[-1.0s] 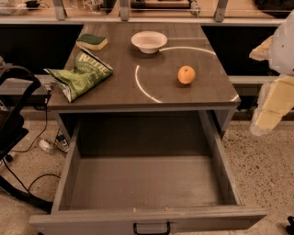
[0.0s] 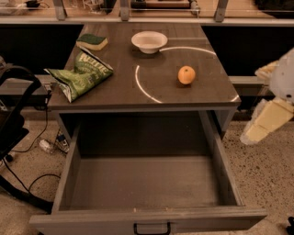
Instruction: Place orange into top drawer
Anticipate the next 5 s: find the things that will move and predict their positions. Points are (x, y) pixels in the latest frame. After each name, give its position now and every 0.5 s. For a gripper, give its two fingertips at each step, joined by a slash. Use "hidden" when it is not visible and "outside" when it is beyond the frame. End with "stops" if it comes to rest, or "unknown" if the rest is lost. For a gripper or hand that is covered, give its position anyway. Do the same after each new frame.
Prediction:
white robot gripper with yellow fingers: (244, 140)/(256, 73) (226, 144)/(250, 89) (213, 131)/(244, 81) (205, 119)/(241, 72) (198, 112)/(236, 72) (184, 95)/(223, 63) (176, 88)/(214, 60) (171, 85)/(206, 60) (166, 83)/(198, 61) (169, 78)/(190, 63) (172, 74)/(183, 66)

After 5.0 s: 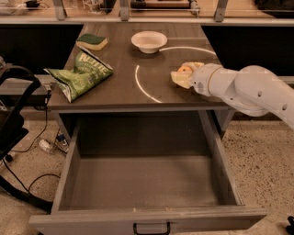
orange: (185, 74) (188, 73) (197, 74) (219, 101) (207, 134) (183, 147) (164, 152) (159, 151) (142, 151) (132, 152) (131, 153)
white robot gripper with yellow fingers: (172, 74)/(183, 66) (174, 74)/(184, 64) (182, 75)/(192, 65) (203, 104)/(210, 92) (192, 139)/(197, 126) (170, 152)/(174, 139) (152, 157)/(157, 145) (147, 156)/(152, 144) (131, 157)/(135, 145) (122, 157)/(125, 146) (121, 158)/(123, 147)

